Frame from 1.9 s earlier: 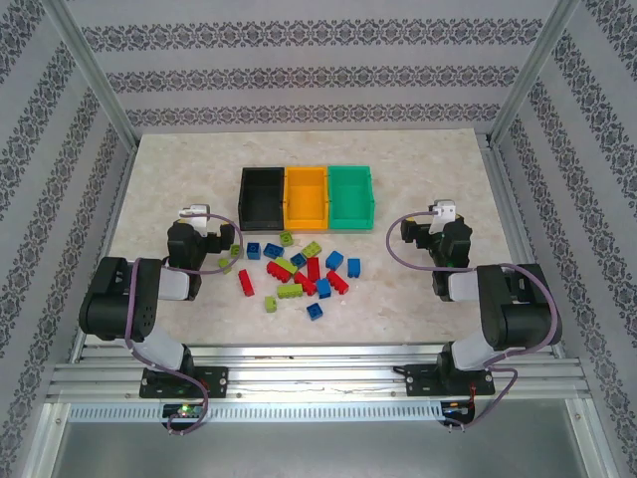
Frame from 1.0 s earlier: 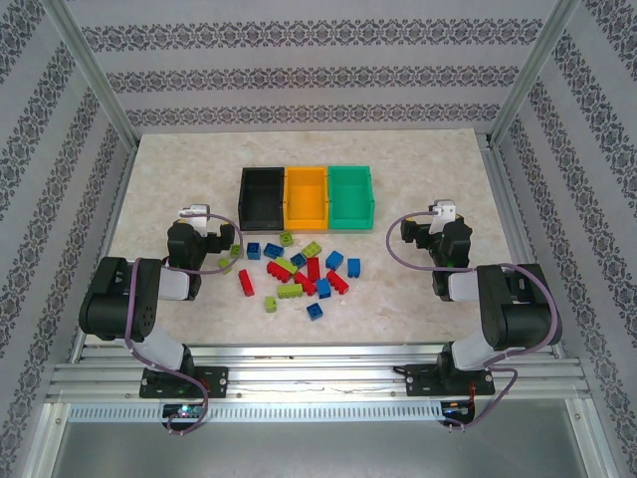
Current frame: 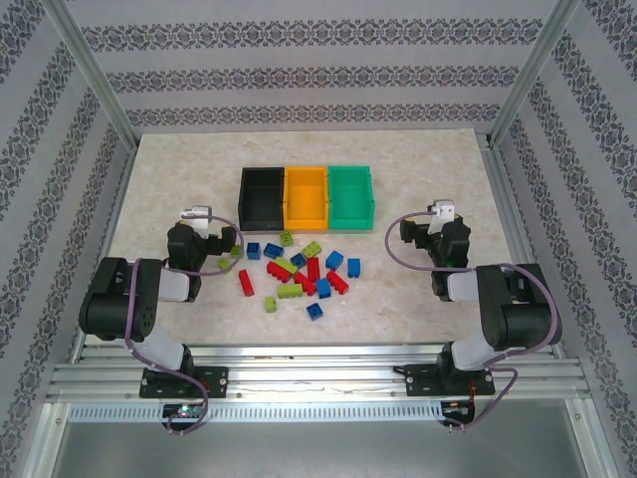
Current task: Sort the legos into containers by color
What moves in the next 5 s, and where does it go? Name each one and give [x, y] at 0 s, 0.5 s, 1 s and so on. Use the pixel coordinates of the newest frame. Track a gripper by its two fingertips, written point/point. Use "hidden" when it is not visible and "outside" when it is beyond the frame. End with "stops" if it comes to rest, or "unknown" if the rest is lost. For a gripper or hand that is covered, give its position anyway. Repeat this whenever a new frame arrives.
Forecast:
blue lego brick: [253, 251] [253, 251] [253, 251] [253, 251] [253, 251] [253, 251] hidden [266, 204] [266, 194] stops
robot's left gripper: [195, 221]/[228, 223] [194, 224]/[227, 227] [191, 214]/[221, 210] [232, 252]/[253, 244] [240, 249]/[259, 249] [247, 250]/[261, 250] [250, 221]/[259, 221] [252, 195]/[271, 197] [252, 230]/[270, 232] [230, 236]/[249, 237] [211, 244]/[227, 238]
robot's right gripper: [409, 216]/[442, 214] [402, 216]/[437, 212] [375, 211]/[398, 214] [332, 245]/[360, 239] [338, 242]/[367, 237] [337, 243]/[367, 237] [338, 242]/[368, 236] [338, 242]/[369, 235] [349, 261]/[371, 259] [345, 266]/[361, 266] [349, 266]/[356, 265]

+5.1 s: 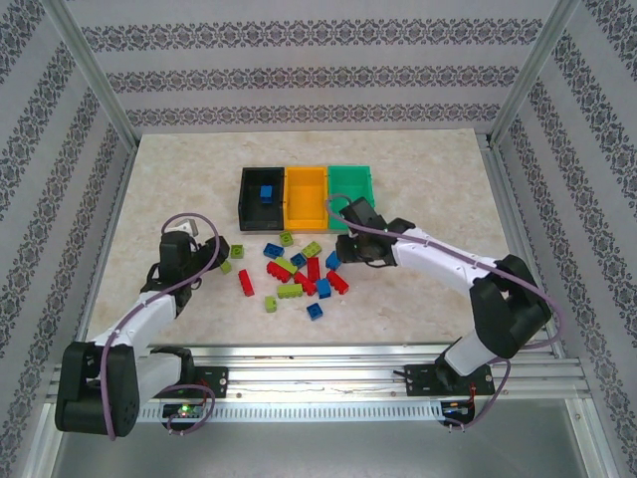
blue lego brick: [334, 260] [334, 260] [334, 260] hidden hidden hidden hidden hidden hidden [256, 190] [257, 188]
robot's right gripper: [342, 251]/[350, 251] [263, 181]/[276, 179] [289, 225]/[307, 221] [325, 263]/[345, 258] [319, 258]/[339, 254] [328, 255]/[348, 251] [329, 255]/[342, 252] [308, 227]/[315, 226] [257, 185]/[274, 182] [271, 233]/[287, 226] [261, 248]/[276, 239]

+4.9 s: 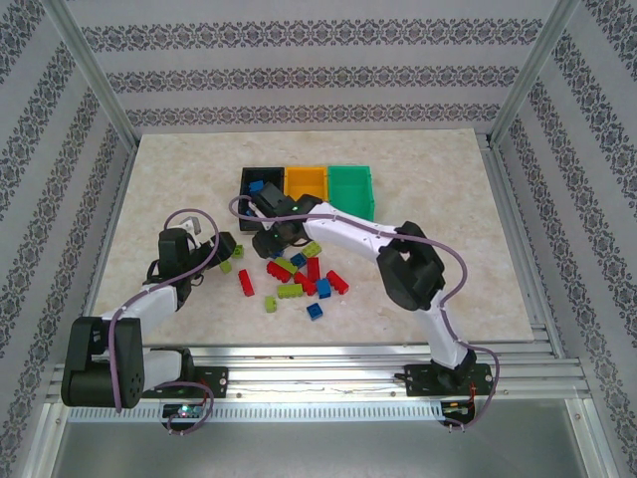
blue lego brick: [273, 251] [273, 251] hidden hidden hidden hidden hidden hidden hidden hidden [270, 214]
robot's right gripper: [264, 248]/[279, 239] [260, 251]/[275, 241] [265, 253]/[279, 242] [268, 255]/[276, 249] [278, 251]/[286, 247] [263, 228]/[272, 225] [242, 198]/[250, 195] [249, 197]/[265, 193] [253, 244]/[271, 236] [288, 278]/[305, 270] [302, 289]/[319, 281]

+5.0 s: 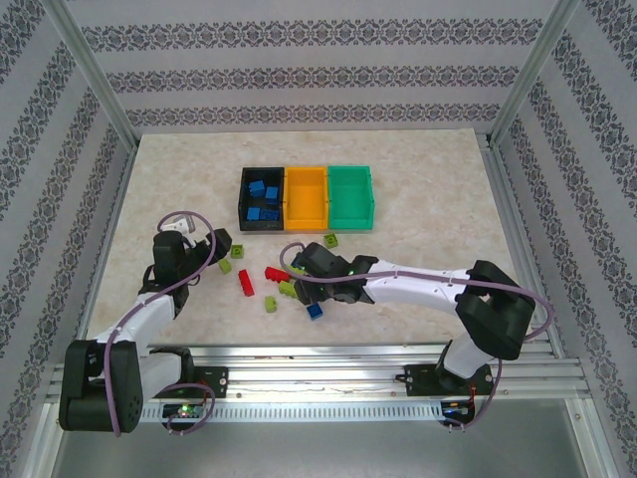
blue lego brick: [315, 312] hidden hidden hidden hidden hidden hidden [271, 201] stops
robot's right gripper: [302, 289]/[320, 281] [310, 297]/[327, 290] [307, 317]/[324, 309] [305, 317]/[316, 311] [261, 253]/[272, 248] [257, 206]/[268, 203] [262, 213]/[279, 209] [295, 264]/[312, 257] [325, 296]/[342, 291] [315, 288]/[333, 285] [313, 282]/[330, 278]

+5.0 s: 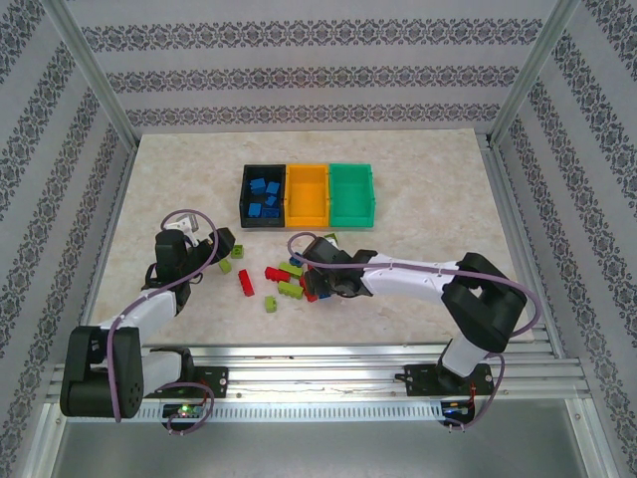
blue lego brick: [323, 288] hidden hidden hidden hidden hidden [261, 195] stops
robot's right gripper: [313, 282]/[330, 278] [321, 287]/[335, 284] [320, 290]/[334, 286] [317, 288]/[327, 286] [295, 237]/[305, 235] [256, 184]/[272, 181] [276, 222]/[292, 218] [284, 257]/[300, 253] [288, 267]/[304, 264] [268, 253]/[286, 249] [263, 248]/[281, 243]

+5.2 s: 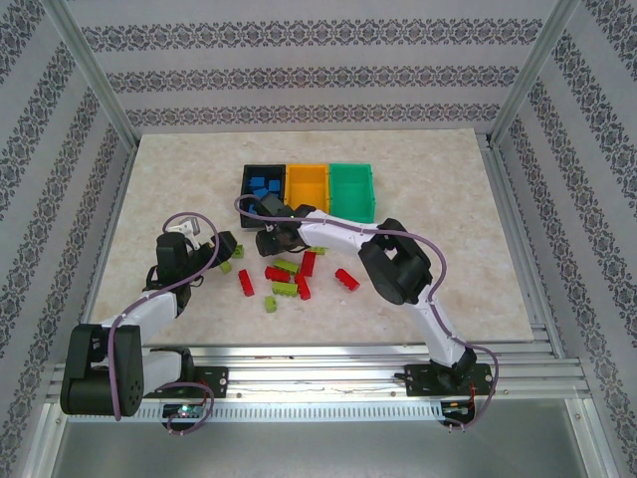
long red lego brick: [347, 279] [347, 279] [347, 279] [347, 279] [347, 279] [347, 279] [347, 279] [347, 279] [347, 279] hidden [334, 274]
robot's right gripper: [265, 247]/[278, 243] [272, 250]/[281, 247] [266, 231]/[276, 228] [255, 176]/[270, 174] [268, 212]/[286, 209] [285, 232]/[304, 228] [318, 258]/[337, 254] [352, 265]/[372, 263] [350, 276]/[370, 274] [330, 281]/[348, 277] [329, 282]/[338, 279]

